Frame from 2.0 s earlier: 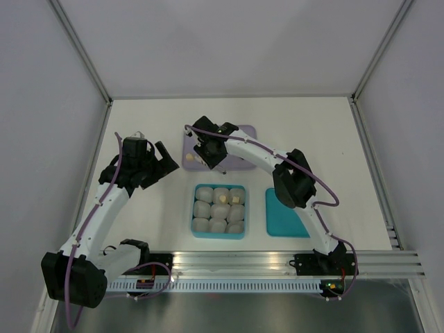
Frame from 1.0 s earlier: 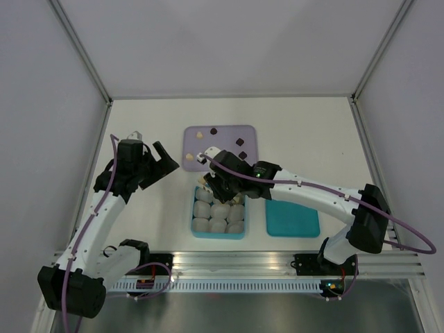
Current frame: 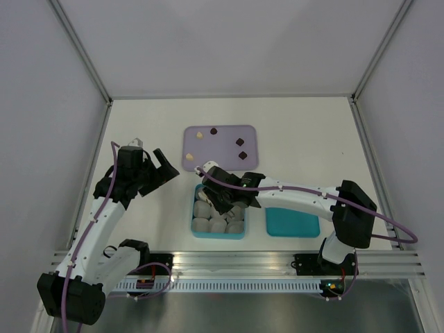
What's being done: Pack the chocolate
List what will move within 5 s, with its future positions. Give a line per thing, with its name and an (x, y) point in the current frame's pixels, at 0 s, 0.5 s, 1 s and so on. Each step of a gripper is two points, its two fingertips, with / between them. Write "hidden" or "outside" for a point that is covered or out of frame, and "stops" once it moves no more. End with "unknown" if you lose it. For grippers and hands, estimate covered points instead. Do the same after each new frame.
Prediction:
small tongs with white tips: (215, 204) (215, 204) (215, 205) (214, 205) (214, 205) (214, 205) (214, 205) (214, 205) (214, 205) (214, 203) (219, 181)
robot's right gripper: (217, 208)/(222, 203) (216, 206)/(221, 203) (216, 207)/(221, 203) (215, 207)/(220, 204) (215, 207)/(220, 203) (214, 207)/(219, 203) (215, 208)/(220, 204) (215, 208)/(221, 204) (214, 208)/(221, 203) (214, 208)/(221, 203) (215, 196)/(222, 192)

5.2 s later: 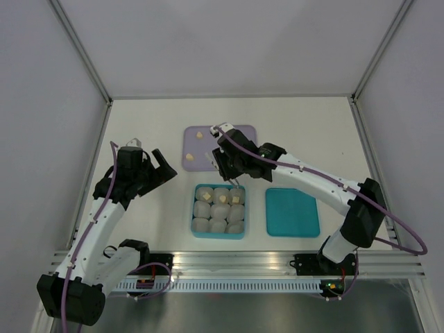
small tongs with white tips: (222, 170) (214, 149) (209, 144) (207, 144) (207, 145) (207, 146) (210, 145) (216, 146) (223, 153) (229, 157) (238, 165)
white chocolate piece: (199, 135) (199, 135) (199, 135) (199, 135) (199, 135) (198, 135) (200, 134) (206, 136) (212, 142) (216, 146) (223, 153)
robot's left gripper: (155, 185)/(175, 173) (154, 181)/(175, 169) (154, 181)/(175, 169) (153, 181)/(174, 169) (153, 182)/(173, 169) (152, 181)/(173, 169) (152, 181)/(173, 169) (154, 179)/(174, 167) stops
robot's right gripper: (221, 173)/(228, 170) (214, 150)/(220, 146) (209, 149)/(214, 146) (208, 147)/(214, 143) (207, 149)/(214, 146) (208, 148)/(213, 146) (211, 148)/(216, 145) (216, 147)/(221, 144) (223, 156)/(228, 152) (229, 159)/(234, 156) (239, 169)/(244, 165)

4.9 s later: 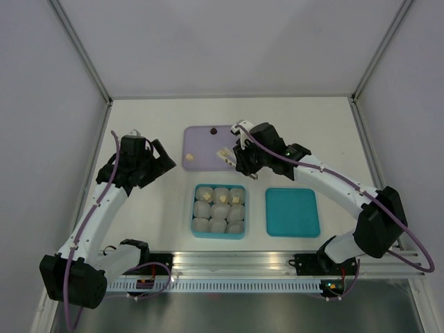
small tongs with white tips: (237, 164) (238, 176) (232, 191) (223, 206) (222, 211) (221, 212) (220, 213) stops
white chocolate piece: (222, 153) (222, 165) (215, 182) (206, 199) (205, 205) (204, 206) (204, 207) (203, 210) stops
robot's left gripper: (154, 177)/(174, 164) (156, 180)/(175, 167) (157, 190)/(176, 176) (157, 187)/(175, 174) stops
robot's right gripper: (238, 168)/(242, 164) (242, 178)/(247, 174) (234, 203)/(237, 198) (226, 211)/(229, 206) (224, 215)/(227, 210) (223, 216)/(226, 211) (223, 218)/(226, 212) (222, 220)/(225, 214) stops

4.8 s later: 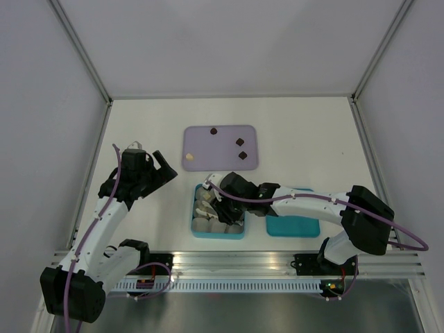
small tongs with white tips: (218, 215) (217, 214) (219, 190) (213, 167) (203, 163) (200, 164) (199, 165) (199, 164) (202, 163) (206, 160) (220, 192)
white chocolate piece: (189, 157) (189, 157) (189, 157) (189, 157) (189, 157) (189, 157) (189, 157) (190, 157) (191, 155) (192, 151) (204, 184)
robot's right gripper: (220, 220)/(224, 213) (220, 218)/(225, 211) (219, 193)/(225, 187) (214, 171)/(219, 167) (202, 164)/(207, 158) (202, 168)/(207, 162) (202, 168)/(208, 162) (202, 167)/(207, 162) (205, 168)/(209, 164) (209, 160)/(213, 155) (226, 193)/(229, 188)

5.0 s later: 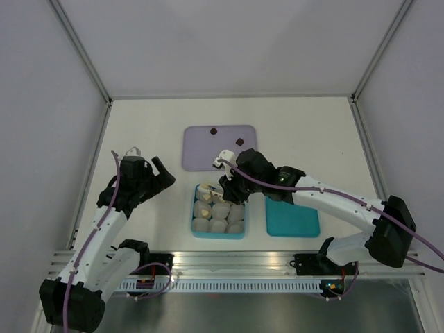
small tongs with white tips: (221, 195) (219, 207) (221, 218) (221, 223) (219, 224) (219, 225) (219, 225) (218, 225) (218, 224) (217, 215) (219, 196)
white chocolate piece: (205, 187) (202, 199) (203, 215) (204, 220) (202, 221) (202, 223) stops
robot's right gripper: (224, 196)/(228, 191) (223, 211)/(226, 205) (224, 223)/(227, 217) (224, 227)/(226, 221) (223, 227)/(225, 222) (223, 229)/(225, 223) (223, 229)/(225, 223) (222, 229)/(224, 223) (221, 229)/(224, 222) (220, 218)/(223, 211) (221, 200)/(224, 195)

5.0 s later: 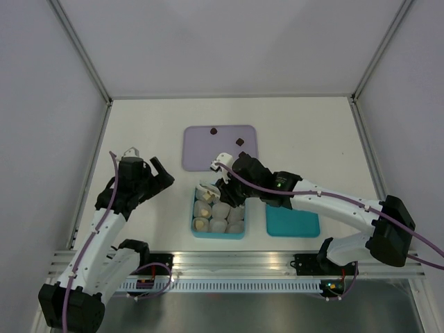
small tongs with white tips: (219, 195) (220, 213) (221, 215) (242, 168) (250, 160) (251, 161) (251, 162) (250, 156) (247, 175) (243, 197) (240, 212)
dark square chocolate: (243, 155) (243, 155) (243, 155) hidden (243, 155) (243, 155) (243, 155) (241, 149) (235, 169) (229, 190) (227, 207)
robot's right gripper: (221, 199)/(224, 194) (224, 216)/(225, 212) (225, 217)/(226, 214) (242, 170)/(245, 168) (251, 162)/(259, 159) (250, 163)/(259, 159) (252, 165)/(258, 162) (251, 159)/(256, 157) (241, 180)/(245, 176) (245, 203)/(249, 199) (241, 217)/(245, 213)

